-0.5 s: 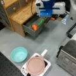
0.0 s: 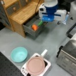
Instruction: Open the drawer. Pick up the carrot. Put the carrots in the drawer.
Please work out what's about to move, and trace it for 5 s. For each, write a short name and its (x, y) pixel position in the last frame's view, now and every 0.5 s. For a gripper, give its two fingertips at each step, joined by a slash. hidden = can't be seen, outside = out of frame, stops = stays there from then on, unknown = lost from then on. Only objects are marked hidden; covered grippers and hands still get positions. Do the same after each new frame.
gray drawer with wooden knob: (36, 25) (36, 25) (36, 25) (36, 25) (36, 25) (36, 25) (35, 24) (34, 24) (32, 23) (30, 22) (29, 22)
orange toy carrot: (35, 27) (35, 27) (35, 27) (35, 28) (34, 28) (34, 28) (33, 27) (32, 27) (30, 25) (28, 24) (28, 24)
green toy vegetable: (41, 22) (41, 22) (41, 22) (41, 23) (41, 23) (40, 23) (39, 23) (38, 22) (37, 21) (34, 20) (34, 20)
gripper: (48, 22)/(58, 24) (50, 24)/(59, 27) (49, 24)/(59, 26) (48, 24)/(57, 26) (45, 24)/(54, 27) (45, 24)/(53, 26) (43, 23)/(52, 25) (43, 23)/(51, 25) (42, 22)/(51, 25) (39, 20)/(48, 23) (39, 20)/(47, 22)

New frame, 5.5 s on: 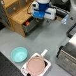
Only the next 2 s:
gripper: (38, 20)/(47, 22) (38, 19)/(46, 21) (38, 19)/(46, 21) (40, 19)/(49, 21) (44, 18)/(54, 21)

